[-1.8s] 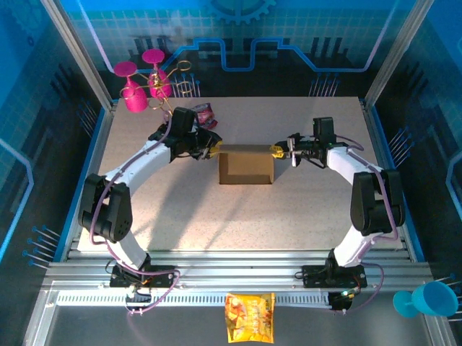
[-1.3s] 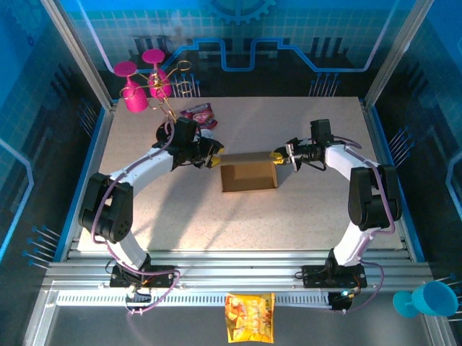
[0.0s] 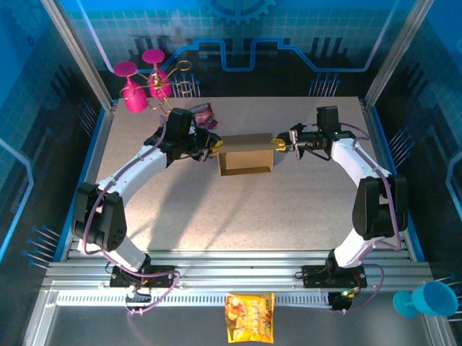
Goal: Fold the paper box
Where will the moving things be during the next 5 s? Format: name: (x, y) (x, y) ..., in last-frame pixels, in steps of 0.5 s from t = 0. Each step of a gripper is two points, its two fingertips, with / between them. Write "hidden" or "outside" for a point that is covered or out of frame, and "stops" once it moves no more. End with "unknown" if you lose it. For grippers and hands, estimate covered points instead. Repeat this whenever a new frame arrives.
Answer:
brown cardboard box: (245, 153) (248, 164) (251, 173) (252, 178) (252, 181) (252, 183) (252, 184) (252, 183) (251, 183) (249, 181) (247, 180)
robot's left gripper: (221, 148)/(222, 144) (221, 159)/(224, 155) (220, 166)/(223, 163) (222, 171)/(225, 169) (225, 177)/(227, 175) (224, 180)/(227, 178) (218, 180)/(226, 174) (218, 190)/(226, 184) (223, 185)/(225, 184) (220, 184)/(221, 184) (217, 185)/(220, 183)
robot's right gripper: (272, 143)/(272, 143) (271, 153)/(271, 153) (271, 161)/(272, 162) (272, 166)/(276, 170) (274, 171)/(279, 174) (276, 174)/(284, 176) (276, 180)/(285, 184) (275, 172)/(284, 179) (274, 174)/(283, 182) (268, 175)/(276, 182) (258, 173)/(263, 179)

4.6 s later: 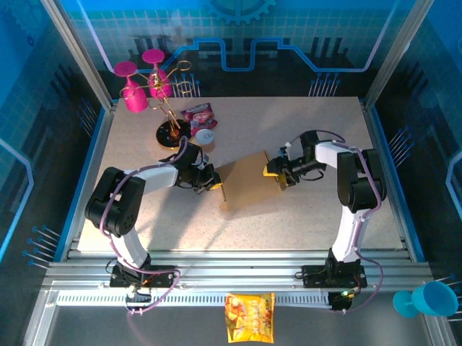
brown cardboard box: (249, 181) (247, 179) (245, 178) (247, 173) (247, 166) (247, 167) (247, 169) (246, 171) (244, 174) (243, 176) (242, 178)
robot's left gripper: (220, 184)/(220, 184) (215, 185)/(220, 181) (201, 173)/(208, 160) (212, 181)/(213, 163) (226, 177)/(224, 160) (230, 175)/(229, 161) (231, 174)/(229, 164) (231, 176)/(230, 166) (225, 184)/(224, 173) stops
robot's right gripper: (264, 175)/(272, 182) (258, 173)/(262, 178) (259, 173)/(262, 181) (262, 169)/(263, 178) (262, 162)/(262, 172) (261, 163)/(261, 173) (261, 166)/(262, 175) (264, 163)/(264, 176) (285, 143)/(288, 158) (280, 167)/(290, 185) (267, 168)/(271, 193)

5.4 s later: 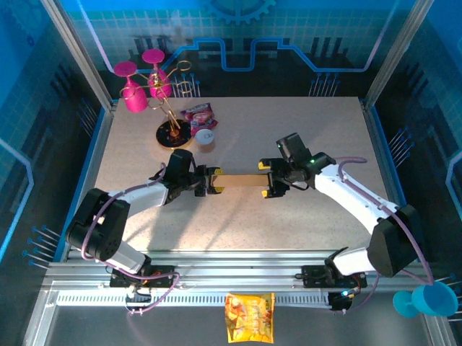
robot's right gripper: (261, 171)/(263, 191) (260, 174)/(263, 187) (260, 172)/(263, 182) (260, 172)/(263, 182) (261, 171)/(264, 180) (260, 170)/(264, 179) (262, 170)/(265, 178) (262, 168)/(266, 177) (263, 168)/(266, 177) (264, 167)/(267, 176) (261, 163)/(269, 182)

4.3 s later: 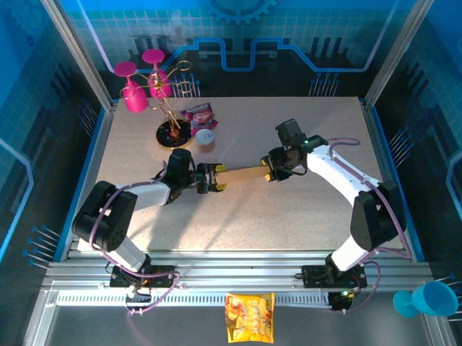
brown cardboard box: (243, 174) (245, 173) (246, 172) (247, 171) (246, 167) (244, 166) (243, 165) (242, 163) stops
robot's left gripper: (226, 183)/(226, 171) (228, 180)/(227, 170) (228, 180)/(227, 170) (226, 179)/(226, 169) (225, 176)/(225, 165) (225, 174)/(224, 164) (224, 175)/(224, 165) (222, 173)/(221, 163) stops
robot's right gripper: (263, 168)/(266, 176) (263, 166)/(268, 178) (262, 154)/(273, 175) (284, 152)/(290, 154) (281, 163)/(287, 161) (275, 164)/(280, 160) (277, 168)/(286, 159) (275, 160)/(281, 152) (271, 154)/(274, 150) stops

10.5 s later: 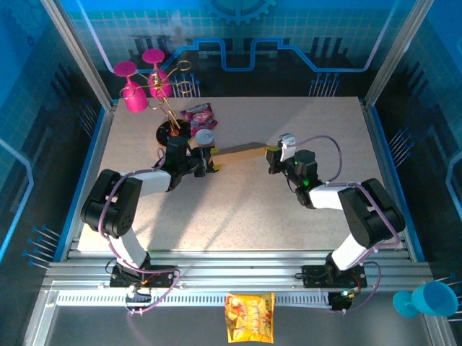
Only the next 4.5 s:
brown cardboard box: (239, 154) (250, 167) (248, 168) (241, 162) (239, 160) (240, 159) (241, 160) (245, 161) (251, 161) (254, 158)
robot's left gripper: (221, 163)/(219, 153) (236, 172)/(235, 162) (241, 177)/(240, 160) (233, 173)/(232, 163) (234, 172)/(232, 162) (234, 170)/(232, 161) (235, 172)/(233, 160) (227, 169)/(224, 149) (193, 130)/(196, 123) (207, 156)/(216, 159)
robot's right gripper: (267, 149)/(267, 149) (284, 152)/(284, 152) (280, 172)/(281, 172) (273, 167)/(287, 164) (284, 138)/(293, 151) (264, 147)/(269, 164) (258, 152)/(261, 164) (264, 156)/(266, 164) (270, 155)/(271, 163) (273, 151)/(274, 159)

